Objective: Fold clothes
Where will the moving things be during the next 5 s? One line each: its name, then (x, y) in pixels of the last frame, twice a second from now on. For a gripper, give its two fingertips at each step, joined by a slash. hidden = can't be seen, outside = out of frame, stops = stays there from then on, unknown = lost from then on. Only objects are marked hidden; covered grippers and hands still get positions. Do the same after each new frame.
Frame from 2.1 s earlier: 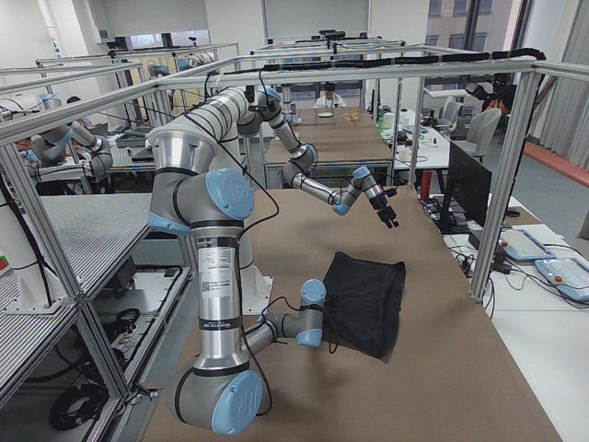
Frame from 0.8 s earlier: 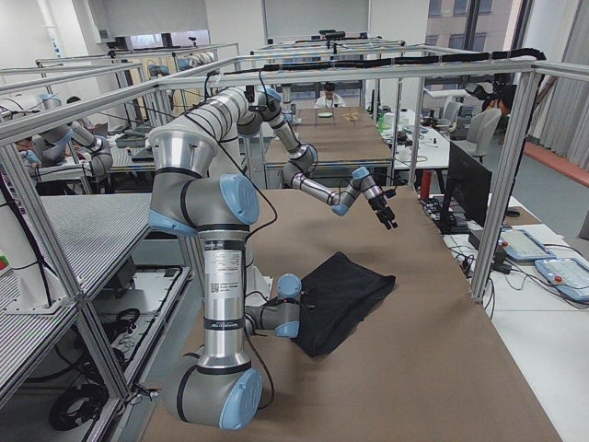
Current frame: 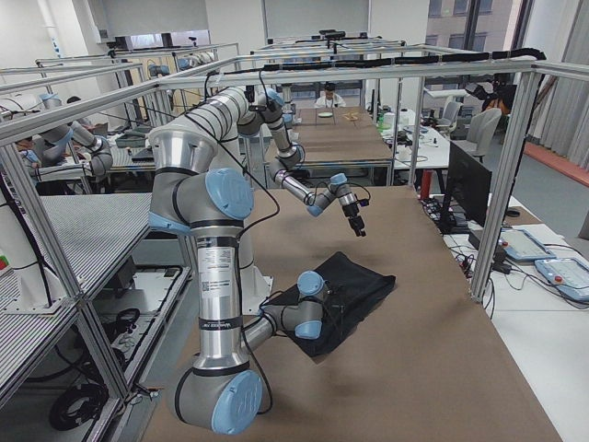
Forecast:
black garment: (331, 300) (331, 300) (331, 300) (331, 300) (332, 300) (332, 300) (337, 299) (353, 297) (368, 294) (374, 294) (374, 294)
left gripper: (320, 331)/(308, 323) (327, 331)/(315, 325) (333, 332)/(321, 326) (337, 332)/(325, 327) (337, 332)/(325, 327) (337, 332)/(325, 327) (337, 332)/(325, 327) (335, 332)/(324, 327) (334, 332)/(322, 327) (340, 329)/(329, 323) (350, 324)/(340, 318)
right gripper: (358, 237)/(364, 235) (351, 243)/(356, 241) (344, 249)/(348, 248) (339, 254)/(342, 253) (337, 255)/(340, 254) (336, 254)/(339, 253) (343, 253)/(345, 252) (369, 253)/(372, 252) (395, 253)/(398, 251) (408, 251)/(411, 249) (414, 248)/(417, 247)

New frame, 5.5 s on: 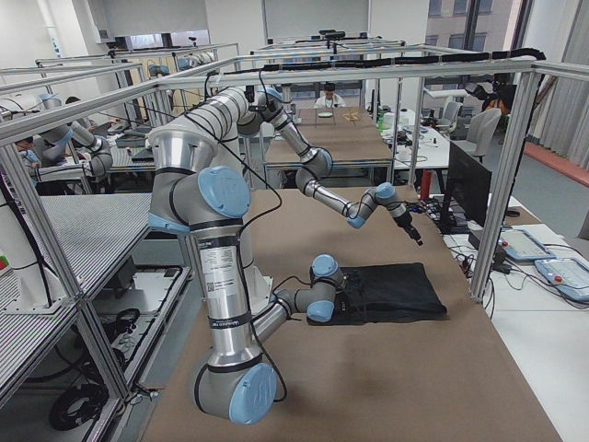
left gripper: (359, 320)/(351, 312) (383, 312)/(377, 305) (407, 304)/(403, 298) (416, 304)/(412, 298) (422, 305)/(418, 300) (425, 306)/(422, 301) (425, 305)/(423, 302) (426, 304)/(424, 302) (428, 304)/(426, 302) stops
right gripper: (420, 245)/(422, 244) (410, 240)/(413, 239) (400, 235)/(403, 234) stops

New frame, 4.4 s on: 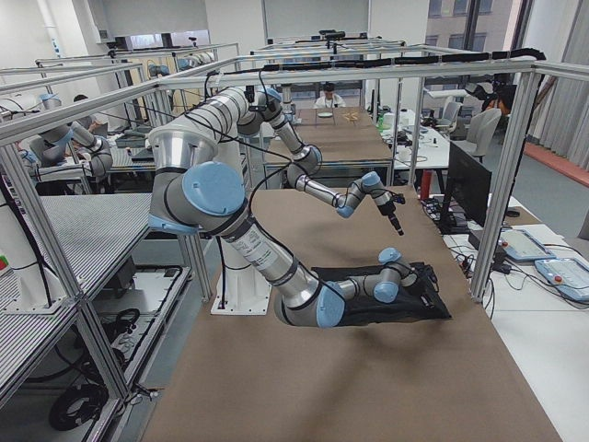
left gripper: (433, 310)/(431, 308) (431, 308)/(429, 305) (430, 306)/(427, 303) (427, 304)/(425, 302) (418, 308)/(415, 306) (410, 312)/(407, 310) (409, 316)/(406, 315) (408, 320)/(405, 319) (405, 322)/(402, 321) (393, 319)/(391, 317) (386, 317)/(383, 315)

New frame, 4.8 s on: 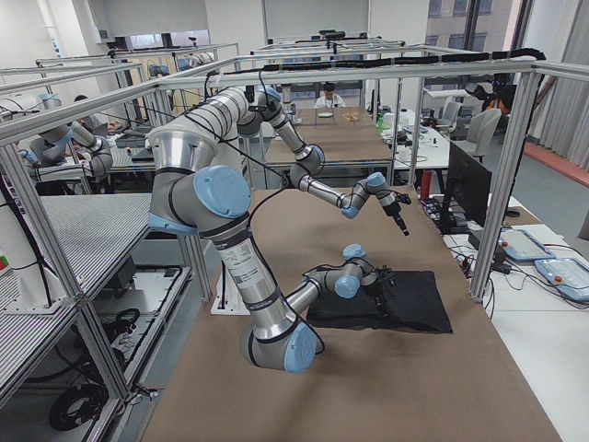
left gripper: (387, 317)/(385, 315) (385, 317)/(382, 315) (382, 319)/(379, 318) (380, 327)/(377, 325) (384, 329)/(381, 328) (388, 331)/(385, 329) (392, 333)/(389, 331) (394, 340)/(391, 339) (392, 347)/(389, 346) (388, 352)/(386, 351) (379, 347)/(377, 346)

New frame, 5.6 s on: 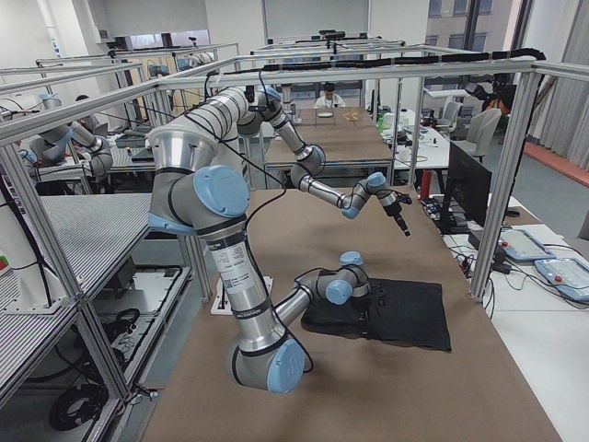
left gripper: (366, 335)/(364, 334) (367, 337)/(364, 336) (365, 338)/(362, 337) (357, 334)/(355, 333) (350, 330)/(347, 329) (345, 327)/(342, 326) (340, 325)/(337, 324) (336, 327)/(333, 326) (331, 333)/(329, 332) (330, 334)/(328, 333) (342, 325)/(339, 324)

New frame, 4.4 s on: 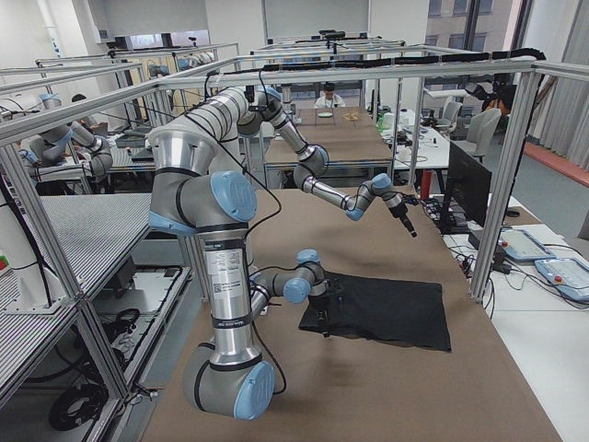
left gripper: (328, 337)/(325, 336) (342, 324)/(339, 323) (343, 333)/(340, 332) (344, 342)/(341, 341) (343, 347)/(340, 346) (330, 337)/(325, 333) (318, 330)/(313, 325) (311, 330)/(307, 326) (305, 328)/(303, 326) (310, 319)/(307, 317) (311, 311)/(308, 309)

